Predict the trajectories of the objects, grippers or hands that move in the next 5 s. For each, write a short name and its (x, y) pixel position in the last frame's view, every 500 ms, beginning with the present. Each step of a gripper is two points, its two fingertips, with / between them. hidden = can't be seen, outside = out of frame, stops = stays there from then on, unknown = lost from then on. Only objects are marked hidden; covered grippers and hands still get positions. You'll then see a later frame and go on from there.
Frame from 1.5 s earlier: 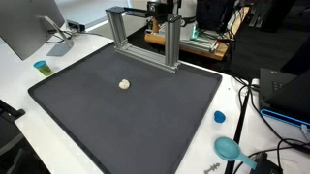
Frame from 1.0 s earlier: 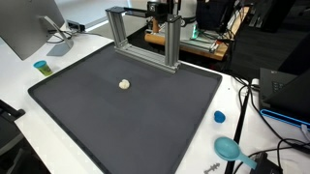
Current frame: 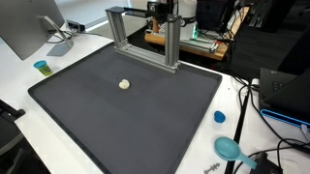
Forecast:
wooden roller with black grip block: (156, 26) (156, 26) (156, 26) (156, 26) (155, 25) (152, 24) (149, 23) (138, 21) (128, 26) (132, 31) (114, 42)
gripper: outside outside (144, 3)/(161, 6) (146, 6)/(161, 9) (148, 7)/(160, 10) (151, 8)/(159, 10) (147, 6)/(155, 7) outside (123, 3)/(132, 4) (127, 9)/(136, 11) (107, 20)/(117, 24)

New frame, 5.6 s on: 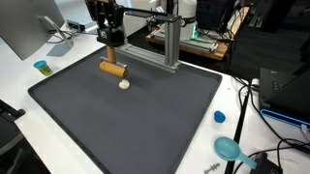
wooden roller with black grip block: (112, 53) (115, 60) (117, 68) (120, 72) (122, 72) (120, 74) (121, 73) (127, 69) (132, 66) (129, 69) (127, 71)
gripper: (104, 36)/(113, 39) (111, 49)/(118, 52) (114, 54)/(121, 58) (115, 56)/(122, 60) (116, 56)/(123, 60) (113, 59)/(119, 63) (115, 58)/(122, 61) (122, 55)/(129, 58) (123, 53)/(130, 56) (119, 49)/(127, 52) (119, 56)/(127, 60)

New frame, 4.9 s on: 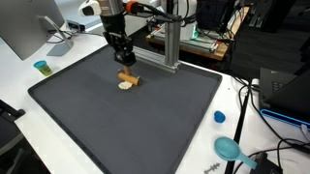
wooden roller with black grip block: (127, 70) (123, 74) (116, 77) (115, 73) (122, 65) (122, 66) (119, 70) (120, 73) (118, 67) (115, 59) (113, 50)
gripper: (120, 56)/(127, 59) (115, 60)/(123, 63) (110, 66)/(118, 69) (103, 50)/(113, 52) (114, 49)/(125, 48) (111, 55)/(121, 54) (110, 61)/(120, 61) (111, 64)/(121, 63) (110, 60)/(120, 59) (110, 58)/(120, 57) (103, 38)/(114, 36)

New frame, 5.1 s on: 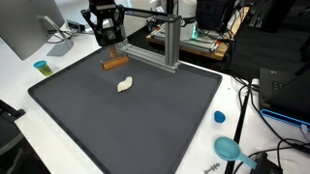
wooden roller with black grip block: (112, 49) (117, 55) (114, 62) (121, 70) (123, 72) (129, 74) (136, 75) (130, 64) (129, 69) (127, 73) (125, 73)
gripper: (104, 38)/(115, 36) (110, 45)/(119, 41) (108, 52)/(117, 49) (116, 61)/(124, 57) (119, 63)/(127, 58) (127, 65)/(133, 60) (133, 65)/(138, 60) (126, 52)/(133, 47) (124, 58)/(131, 53) (122, 65)/(129, 60) (121, 64)/(129, 60)

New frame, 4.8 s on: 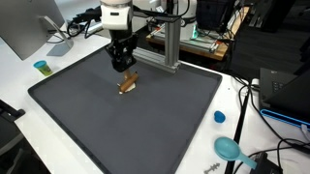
wooden roller with black grip block: (126, 74) (122, 72) (118, 69) (123, 64) (126, 64) (127, 66) (127, 68) (126, 72) (124, 75) (124, 75) (129, 65)
gripper: (121, 65)/(129, 60) (118, 64)/(126, 60) (113, 63)/(121, 59) (117, 54)/(126, 50) (123, 54)/(132, 50) (122, 55)/(132, 54) (121, 58)/(131, 59) (120, 63)/(130, 63) (116, 68)/(126, 67) stops

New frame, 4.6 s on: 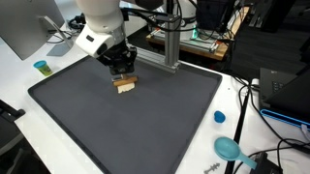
wooden roller with black grip block: (124, 75) (130, 62) (135, 49) (140, 39) (145, 33) (150, 27) (153, 23) (154, 24) (155, 25) stops
gripper: (116, 68)/(127, 67) (116, 66)/(126, 65) (117, 43)/(128, 43) (132, 20)/(143, 21) (135, 18)/(145, 19) (142, 5)/(151, 6) (147, 5)/(155, 6) (149, 7)/(157, 8) (149, 8)/(158, 9) (145, 5)/(159, 6) outside

